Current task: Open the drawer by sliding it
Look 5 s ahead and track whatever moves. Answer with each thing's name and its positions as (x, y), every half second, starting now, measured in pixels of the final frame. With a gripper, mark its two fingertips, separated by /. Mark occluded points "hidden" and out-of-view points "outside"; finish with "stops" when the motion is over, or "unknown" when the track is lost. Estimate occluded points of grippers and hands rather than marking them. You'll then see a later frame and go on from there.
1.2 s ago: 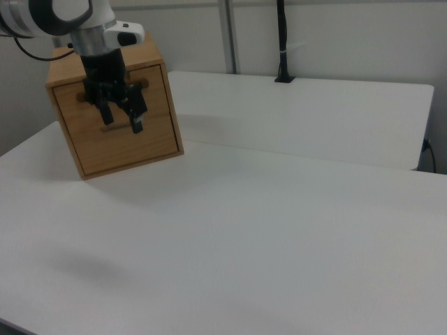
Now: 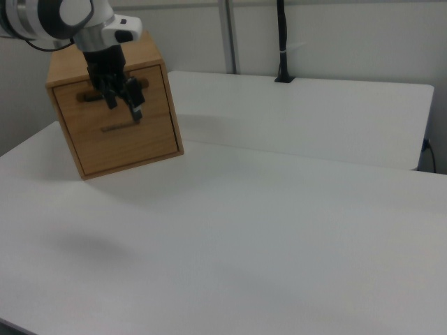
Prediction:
wooden drawer with black handle: (113, 99) (113, 99) (113, 99) (113, 99) (113, 99) (113, 99) (113, 100) (113, 101) (114, 106) (115, 113) (118, 121)
gripper: (138, 119)/(116, 108) (122, 113)/(110, 94) (116, 105)/(108, 82) (115, 105)/(110, 90) (115, 102)/(112, 93) (117, 98)/(115, 93) (117, 98)/(116, 93) (118, 99)/(117, 95) (120, 108)/(119, 104) (124, 117)/(123, 113) (132, 130)/(131, 127)

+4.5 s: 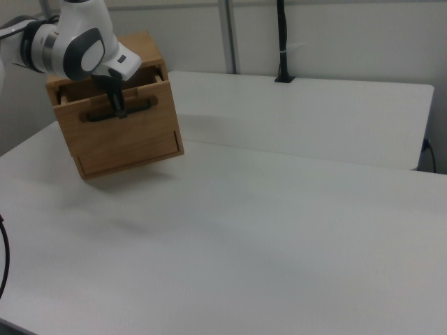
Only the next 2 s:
wooden drawer with black handle: (115, 113) (118, 121) (120, 125) stops
gripper: (125, 117)/(124, 113) (133, 130)/(132, 127) (150, 138)/(145, 121) (149, 132)/(132, 113) (165, 134)/(139, 126)

